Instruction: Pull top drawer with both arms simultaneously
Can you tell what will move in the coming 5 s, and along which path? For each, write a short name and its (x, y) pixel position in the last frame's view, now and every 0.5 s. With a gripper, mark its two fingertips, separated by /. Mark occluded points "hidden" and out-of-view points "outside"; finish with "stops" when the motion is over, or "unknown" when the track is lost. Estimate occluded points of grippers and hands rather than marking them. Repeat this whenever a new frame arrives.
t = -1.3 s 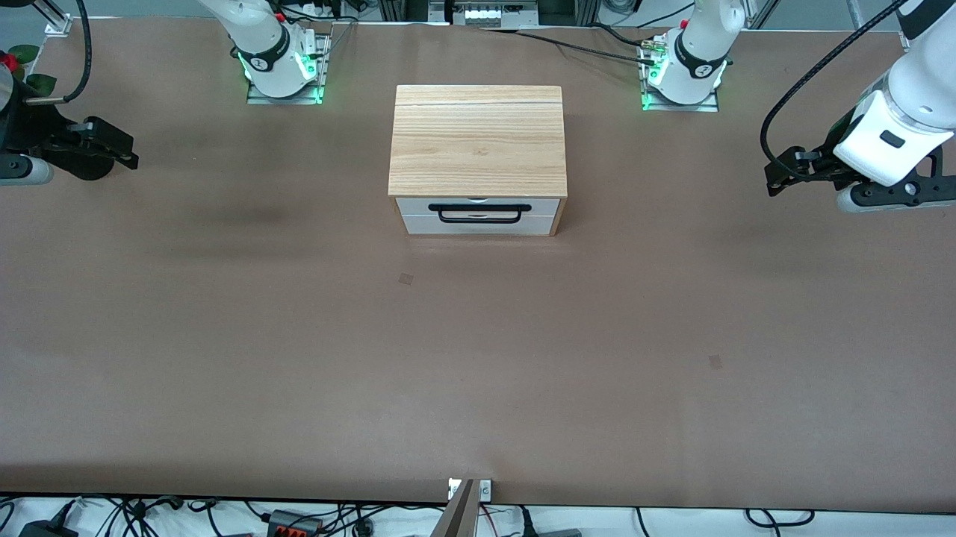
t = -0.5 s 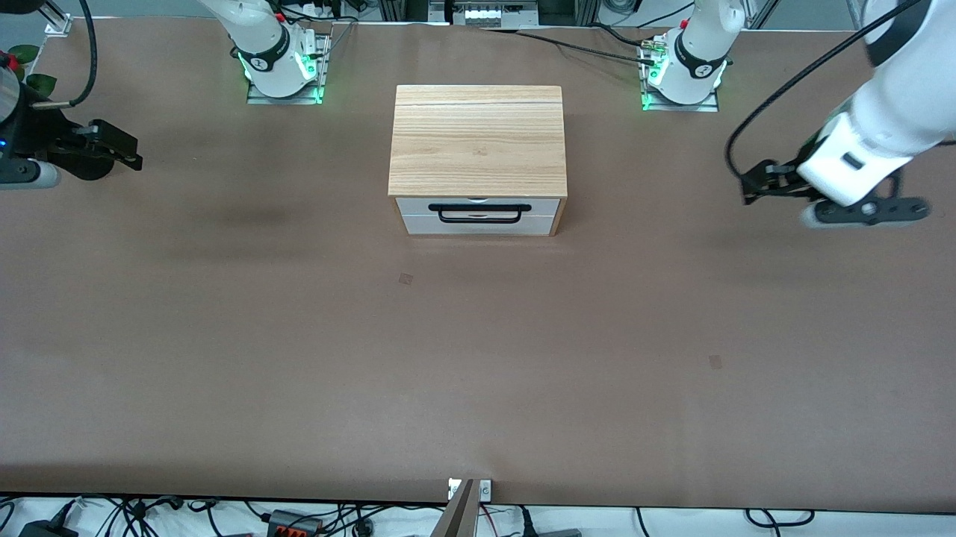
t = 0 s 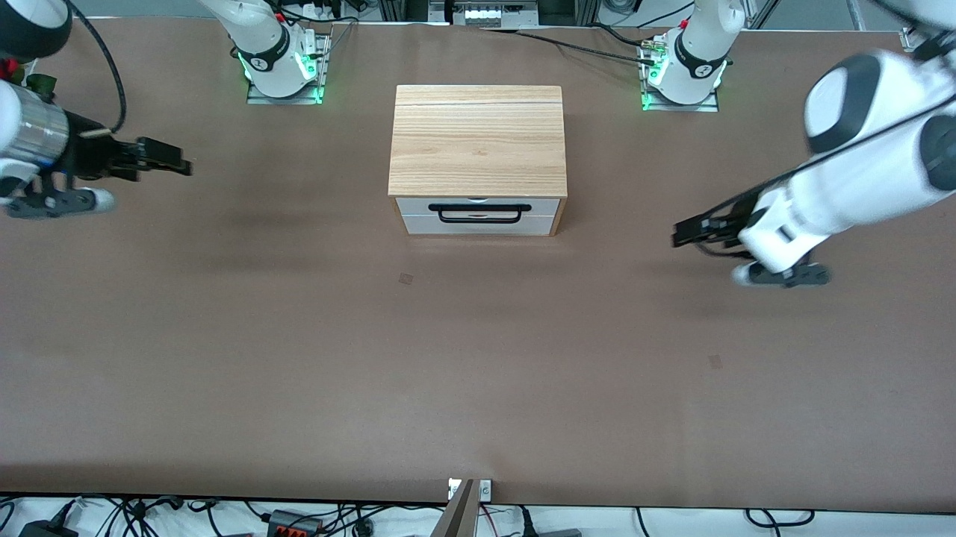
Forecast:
white-fronted wooden drawer with black handle: (478, 161) (478, 161) (478, 161) (478, 161) (478, 161) (478, 161) (478, 161) (478, 161) (478, 164) (478, 177) (477, 197)
robot's left gripper: (674, 241)/(720, 242) (590, 261)/(619, 269) (558, 258)/(573, 269) (539, 241)/(546, 254) (522, 224)/(526, 236) (503, 217)/(506, 226) (504, 216)/(505, 220) (504, 217)/(505, 221) (504, 218)/(505, 222) (504, 234)/(505, 238) (505, 255)/(506, 259)
robot's right gripper: (139, 176)/(187, 170) (259, 196)/(283, 185) (363, 224)/(374, 209) (415, 234)/(419, 214) (440, 226)/(440, 208) (446, 222)/(447, 207) (451, 218)/(452, 211) (452, 218)/(453, 214) (452, 218)/(452, 215) (452, 234)/(452, 231) (454, 255)/(453, 251)

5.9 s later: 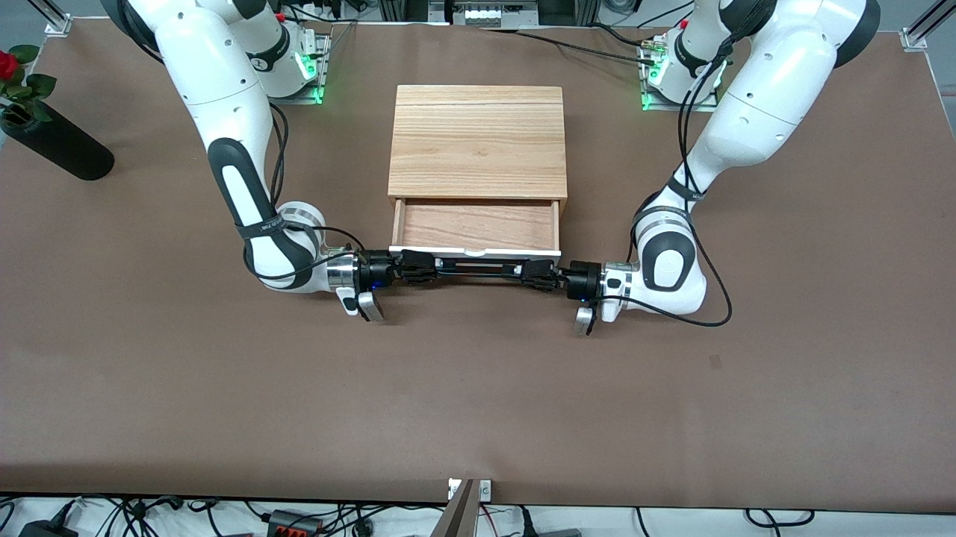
robot's left gripper: (502, 272)/(503, 275) (515, 291)/(517, 300) (527, 295)/(531, 309) (545, 300)/(560, 316) (586, 292)/(611, 310) (645, 270)/(682, 287) (715, 235)/(764, 249) (741, 210)/(797, 221) (760, 210)/(819, 216) (757, 201)/(816, 204) (754, 202)/(812, 198)
robot's right gripper: (455, 269)/(455, 264) (449, 275)/(450, 260) (429, 285)/(434, 267) (363, 292)/(384, 267) (255, 294)/(292, 264) (159, 244)/(209, 214) (111, 191)/(167, 170) (88, 167)/(146, 164) (51, 166)/(112, 167) (53, 183)/(113, 184) (54, 182)/(115, 183)

